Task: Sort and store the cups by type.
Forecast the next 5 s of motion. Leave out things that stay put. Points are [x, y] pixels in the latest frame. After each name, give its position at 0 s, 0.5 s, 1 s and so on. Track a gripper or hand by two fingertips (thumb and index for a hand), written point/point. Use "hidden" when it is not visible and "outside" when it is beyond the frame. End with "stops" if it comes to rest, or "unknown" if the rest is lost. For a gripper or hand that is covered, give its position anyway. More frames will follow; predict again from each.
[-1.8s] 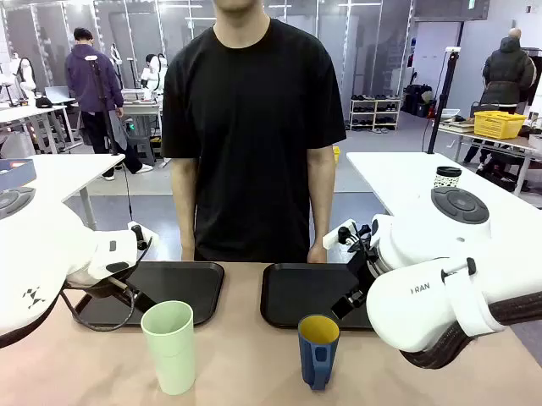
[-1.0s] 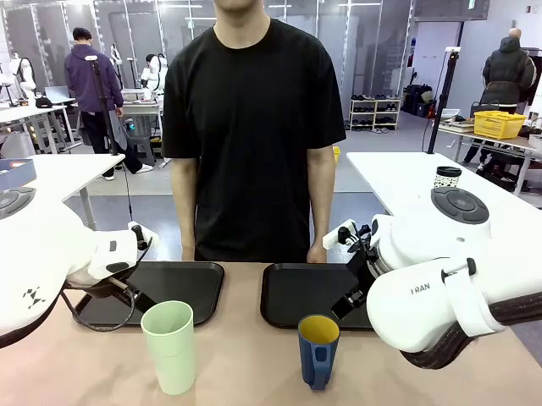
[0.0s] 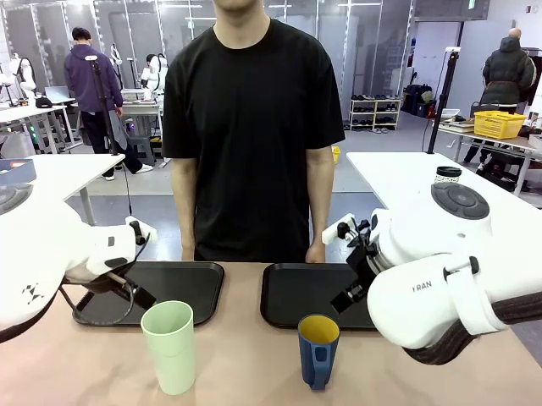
left gripper: [154, 305]/[139, 291] [166, 266]/[148, 253] [165, 241]/[147, 229] [143, 242]/[128, 231] [119, 250]/[105, 240] [99, 257]/[86, 247] [99, 257]/[86, 247] [99, 257]/[86, 247] [99, 257]/[86, 247] [82, 273]/[70, 257] [57, 298]/[52, 271]
right gripper: [335, 308]/[348, 291] [328, 262]/[344, 246] [333, 235]/[350, 219] [357, 239]/[372, 223] [382, 249]/[396, 234] [402, 257]/[415, 243] stops
hand on the left: [194, 277]/[189, 288] [194, 277]/[189, 288] [194, 277]/[189, 288] [193, 277]/[188, 288] [192, 276]/[187, 287] [192, 266]/[187, 275] [188, 195]/[178, 197] [194, 196]/[178, 212] [204, 220]/[183, 248] [208, 219]/[183, 246] [210, 221]/[183, 246]
hand on the right: [307, 270]/[314, 281] [307, 270]/[314, 281] [307, 270]/[314, 281] [307, 270]/[314, 281] [306, 270]/[313, 281] [306, 270]/[313, 281] [302, 265]/[310, 276] [298, 258]/[303, 266] [296, 257]/[301, 263] [302, 263]/[308, 272] [309, 268]/[316, 279]

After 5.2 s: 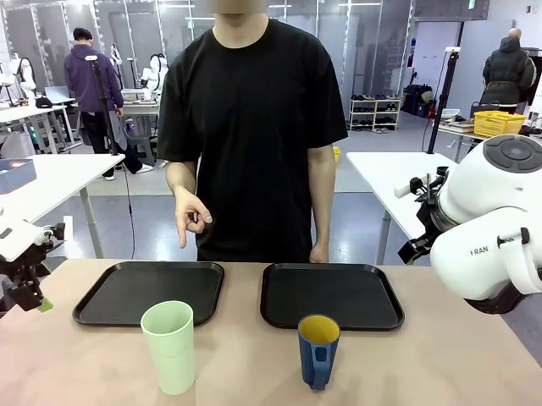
left gripper: [48, 308]/[48, 276] [56, 317]/[59, 283] [53, 336]/[67, 299] [54, 350]/[73, 311] [56, 360]/[80, 320] [61, 366]/[87, 324] [73, 349]/[98, 310] [85, 333]/[109, 296] [95, 320]/[118, 284] [94, 319]/[117, 283] [100, 321]/[124, 286]

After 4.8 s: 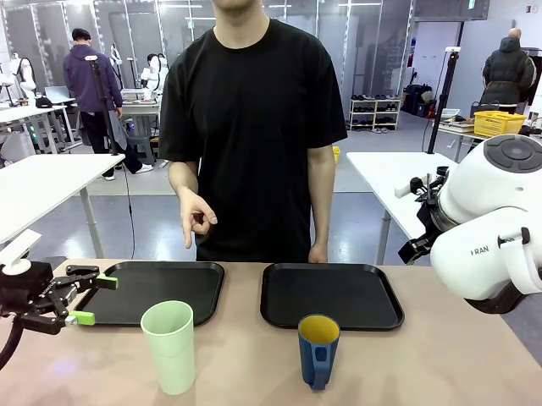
left gripper: [94, 319]/[117, 283] [110, 323]/[134, 289] [124, 332]/[150, 299] [125, 353]/[153, 314] [136, 364]/[164, 322] [154, 364]/[180, 321] [158, 369]/[184, 326] [163, 372]/[192, 332] [167, 370]/[197, 338] [168, 367]/[198, 337] [168, 359]/[197, 329]
hand on the left: [216, 222]/[188, 248] [218, 222]/[191, 247] [219, 222]/[192, 247] [219, 222]/[192, 248] [220, 223]/[193, 248] [220, 223]/[193, 249] [218, 223]/[191, 250] [218, 223]/[191, 249] [218, 223]/[192, 248] [210, 230]/[200, 248] [203, 245]/[198, 259]

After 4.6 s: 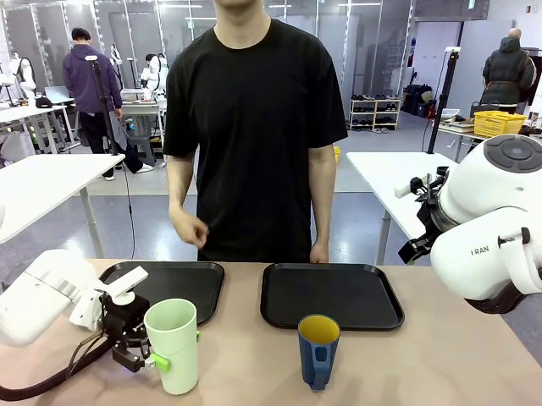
light green cup: [174, 344] [171, 335] [169, 325] [168, 317] [168, 317] [169, 317] [182, 308] [232, 282] [274, 267] [292, 264] [299, 262]
left gripper: [169, 366]/[198, 337] [168, 357]/[197, 327] [167, 348]/[195, 317] [166, 340]/[194, 309] [166, 340]/[194, 309] [166, 340]/[194, 309] [182, 330]/[206, 300] [236, 301]/[245, 276] [279, 283]/[280, 261] [300, 279]/[297, 258] [308, 277]/[303, 256]
hand on the left: [207, 232]/[202, 248] [202, 248]/[197, 262] [197, 264]/[192, 276] [192, 276]/[187, 286] [189, 274]/[184, 284] [182, 270]/[177, 281] [180, 270]/[175, 281] [188, 272]/[183, 282] [193, 275]/[188, 285] stops
hand on the right: [311, 269]/[318, 280] [306, 266]/[313, 278] [301, 264]/[309, 275] [295, 257]/[305, 270] [283, 233]/[301, 256] [276, 220]/[296, 246] [274, 218]/[294, 244] [277, 220]/[296, 248] [282, 222]/[299, 250] stops

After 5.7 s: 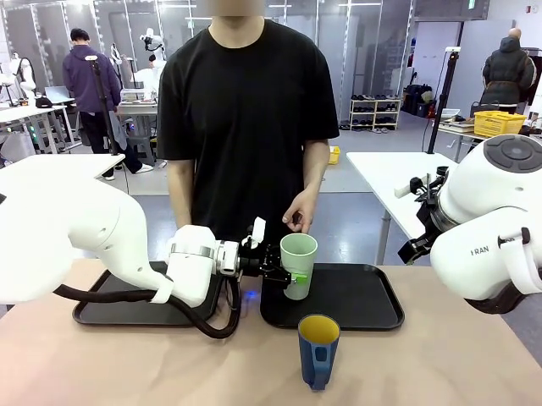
left gripper: [307, 279]/[302, 259] [308, 278]/[304, 258] [307, 278]/[303, 258] [305, 277]/[301, 256] [300, 276]/[295, 253] [290, 275]/[286, 251] [274, 277]/[271, 251] [258, 276]/[255, 250] [258, 276]/[254, 250] [198, 281]/[197, 252] [138, 286]/[140, 255]
hand on the right: [284, 221]/[302, 249] [284, 221]/[302, 249] [302, 243]/[312, 256] [309, 257]/[316, 264] [309, 258]/[316, 265] [310, 258]/[317, 266] [311, 260]/[318, 269] [312, 262]/[318, 272] [313, 263]/[319, 273] [314, 178]/[321, 187] [315, 92]/[323, 101]

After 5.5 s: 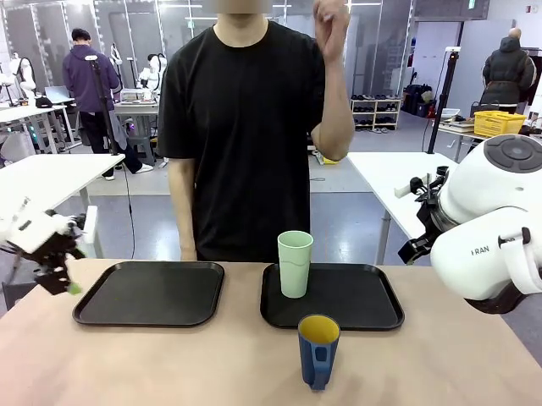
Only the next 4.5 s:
left gripper: [78, 292]/[83, 258] [45, 292]/[58, 260] [46, 293]/[64, 261] stops
right gripper: [402, 257]/[415, 243] [402, 257]/[415, 243] [402, 257]/[415, 243] [405, 264]/[415, 246] [413, 280]/[415, 254] [421, 297]/[415, 261] [418, 298]/[412, 261] [412, 326]/[404, 288] [387, 324]/[380, 285] [383, 329]/[375, 287]
hand on the left: [196, 276]/[191, 286] [190, 271]/[185, 282] [180, 266]/[175, 278] [181, 267]/[176, 279] [186, 270]/[181, 281] [191, 272]/[186, 283] stops
hand on the right: [316, 7]/[325, 14] [293, 193]/[313, 216] [283, 224]/[307, 263] [280, 229]/[304, 269] [282, 235]/[305, 276] [285, 241]/[307, 283] [283, 240]/[304, 282] stops

